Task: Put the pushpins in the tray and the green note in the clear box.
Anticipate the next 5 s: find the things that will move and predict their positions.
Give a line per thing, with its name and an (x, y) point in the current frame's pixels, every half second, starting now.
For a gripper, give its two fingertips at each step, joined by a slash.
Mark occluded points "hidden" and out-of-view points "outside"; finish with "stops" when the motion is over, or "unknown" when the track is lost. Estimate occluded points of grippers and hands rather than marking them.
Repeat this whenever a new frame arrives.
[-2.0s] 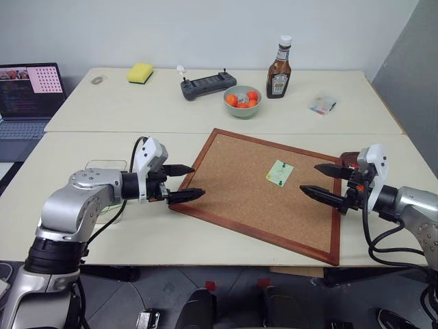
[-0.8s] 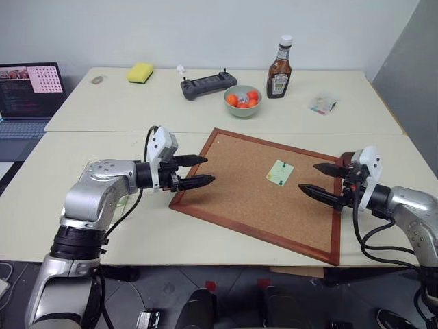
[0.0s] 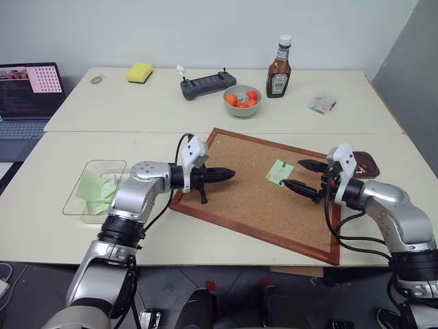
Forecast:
green pushpin: (284, 164) (285, 165) (284, 165) (283, 165) (283, 158) (292, 149) (352, 162) hidden hidden (351, 165) (352, 166)
left gripper: (235, 172)/(235, 173) (242, 187)/(242, 188) stops
right gripper: (297, 162)/(282, 181) (287, 154)/(272, 171) (285, 160)/(275, 169) (282, 163)/(280, 166) (283, 157)/(281, 158) (291, 147)/(290, 149) (352, 160)/(350, 162) (354, 158)/(348, 162) (348, 145)/(327, 159) (288, 171)/(277, 194) (282, 169)/(270, 189)

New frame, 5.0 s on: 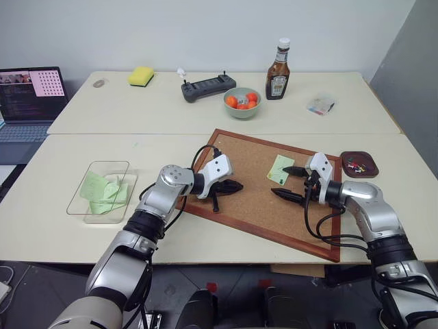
green pushpin: (281, 181) (280, 181) (280, 181) (285, 165) hidden hidden hidden (357, 168) stops
right gripper: (282, 169)/(270, 189) (280, 175)/(274, 186) (279, 178)/(277, 182) (285, 164)/(283, 165) (349, 145)/(348, 147) (355, 158)/(350, 161) (333, 159)/(322, 170) (301, 161)/(290, 179) (274, 167)/(263, 188) (270, 167)/(259, 181) (268, 172)/(266, 175)

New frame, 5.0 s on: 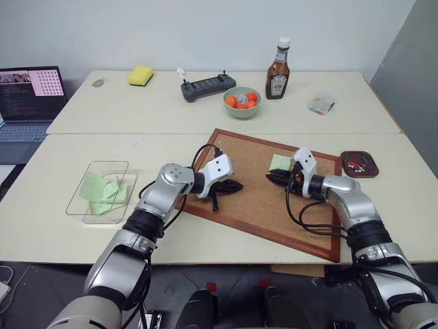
green paper note: (279, 169) (282, 159) (285, 150) (281, 159) (277, 166) (272, 171) (266, 173) (260, 175) (271, 173) (284, 172) (294, 171)
yellow pushpin: (268, 175) (271, 167) (273, 160) (269, 169) (263, 177) (257, 183) (260, 173) (263, 162) hidden hidden hidden
left gripper: (243, 185)/(243, 187) (244, 184)/(244, 186) (244, 182)/(245, 186) (252, 173)/(255, 178) (260, 166)/(265, 173) (265, 162)/(273, 168) (259, 168)/(264, 172) (254, 175)/(255, 177) (265, 172)/(266, 174) (278, 170)/(279, 171) (288, 168)/(289, 169)
right gripper: (268, 172)/(266, 175) (270, 165)/(268, 168) (272, 158)/(271, 161) (268, 168)/(267, 171) (261, 176)/(260, 179) (255, 181)/(255, 185) (258, 171)/(257, 175) (261, 160)/(260, 164) (291, 158)/(289, 162) (328, 158)/(324, 161) (359, 156)/(350, 160)

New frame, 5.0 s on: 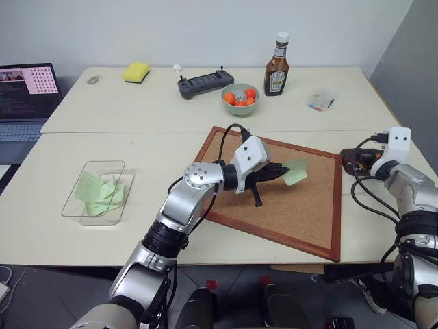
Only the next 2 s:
green paper note: (294, 171) (289, 168) (195, 141) (103, 150) (97, 179)
left gripper: (288, 168)/(289, 169) (282, 165)/(283, 166) (189, 143)/(191, 144) (99, 150)/(102, 151) (93, 170)/(98, 170)
right gripper: (359, 156)/(350, 160) (362, 145)/(338, 150) (292, 143)/(276, 165) (245, 143)/(236, 174) (244, 148)/(234, 177)

